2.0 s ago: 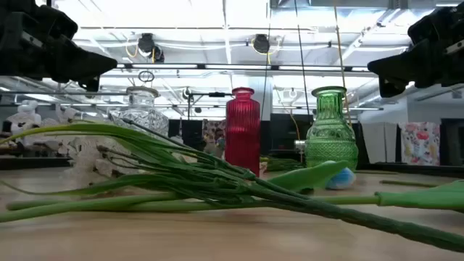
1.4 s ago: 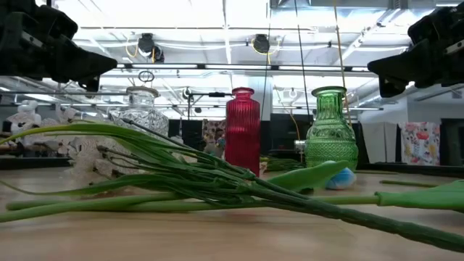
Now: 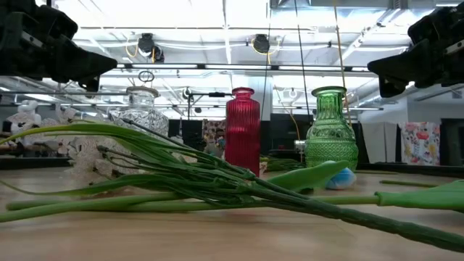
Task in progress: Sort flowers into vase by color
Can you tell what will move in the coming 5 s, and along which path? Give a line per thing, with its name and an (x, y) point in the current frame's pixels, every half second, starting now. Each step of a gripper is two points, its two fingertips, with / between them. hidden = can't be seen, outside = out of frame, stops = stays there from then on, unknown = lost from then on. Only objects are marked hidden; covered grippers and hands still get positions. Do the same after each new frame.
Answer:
robot's left gripper: (115, 65)/(114, 65) (115, 65)/(114, 65) (115, 65)/(114, 65) (115, 65)/(114, 65) (115, 65)/(114, 65) (115, 65)/(114, 65) (115, 65)/(114, 65) (115, 65)/(114, 65) (115, 65)/(114, 65) (112, 6)/(111, 5) outside
robot's right gripper: (368, 67)/(368, 67) (368, 67)/(368, 67) (368, 67)/(368, 67) (368, 67)/(368, 67) (364, 67)/(364, 67) (364, 66)/(364, 66) (360, 12)/(360, 12) outside outside outside outside

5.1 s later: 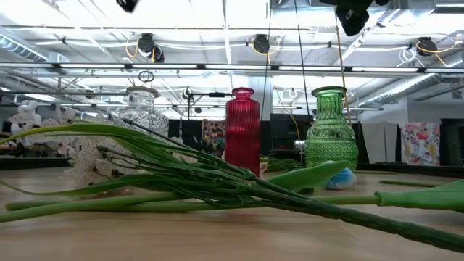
red and yellow tulip: (420, 185) (420, 185) (420, 185) (420, 185) (420, 185) (420, 185) (421, 185) (425, 185) hidden (323, 2) (326, 11)
robot's right gripper: outside outside (354, 5)/(354, 5) (462, 60)/(462, 60) outside outside outside outside outside outside outside

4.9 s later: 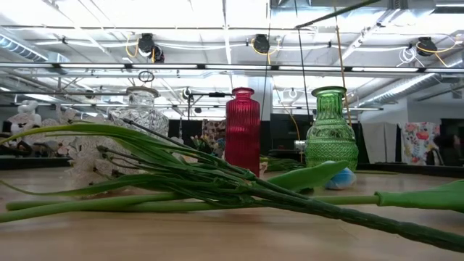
red and yellow tulip: (338, 13) (278, 4) (283, 9) (301, 11) (303, 11) (301, 11) (298, 12) (289, 12) hidden hidden hidden
robot's left gripper: outside outside outside/(272, 7) (268, 21)/(268, 33) (264, 32)/(263, 40) (266, 34)/(265, 36) (265, 36)/(264, 36) (260, 35)/(260, 36) (204, 15)/(204, 15) outside outside

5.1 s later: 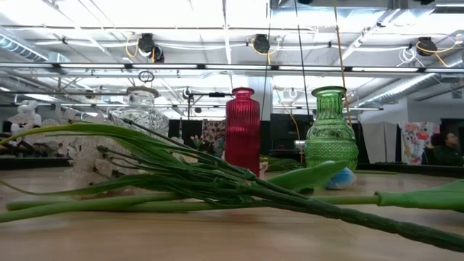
red and yellow tulip: hidden hidden hidden hidden hidden hidden hidden (268, 18) (288, 28) (289, 31) (293, 23)
robot's left gripper: outside outside outside outside outside outside outside (159, 5)/outside (157, 9)/outside (163, 19)/outside (167, 22)/(159, 6)

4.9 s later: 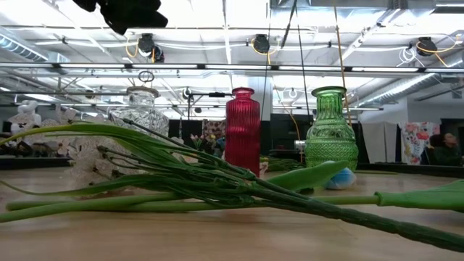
red and yellow tulip: (289, 25) (311, 17) (302, 18) (304, 12) (321, 9) (332, 20) (343, 31) (345, 37) (341, 40) (338, 44) (336, 49)
robot's left gripper: (167, 23)/(159, 7) (183, 11)/outside (183, 31)/(182, 19) (162, 27)/(157, 4) (148, 41)/(133, 11) (150, 63)/(131, 36) (165, 67)/(155, 48) (175, 66)/(169, 48) stops
robot's right gripper: outside outside outside outside outside outside outside outside outside outside (339, 2)/(339, 3)

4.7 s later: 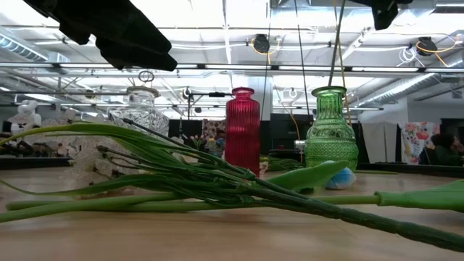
red and yellow tulip: (336, 45) (336, 51) (335, 57) (333, 62) (329, 64) (325, 66) (322, 69) (319, 74) (316, 78) stops
robot's left gripper: (176, 66)/(168, 50) (176, 66)/(168, 50) (175, 66)/(168, 50) (175, 66)/(168, 50) (175, 67)/(167, 51) (174, 68)/(167, 52) (174, 68)/(167, 53) (169, 79)/(161, 66) (172, 73)/(165, 58) (174, 70)/(168, 53) (176, 68)/(169, 53)
robot's right gripper: outside (338, 3)/(338, 4) (332, 17)/(331, 18) (323, 35)/(323, 35) (316, 60)/(317, 60) (315, 64)/(315, 65) (316, 61)/(316, 68) (327, 52)/(327, 63) (332, 44)/(334, 54) (342, 77)/(349, 77) (349, 110)/(355, 107)

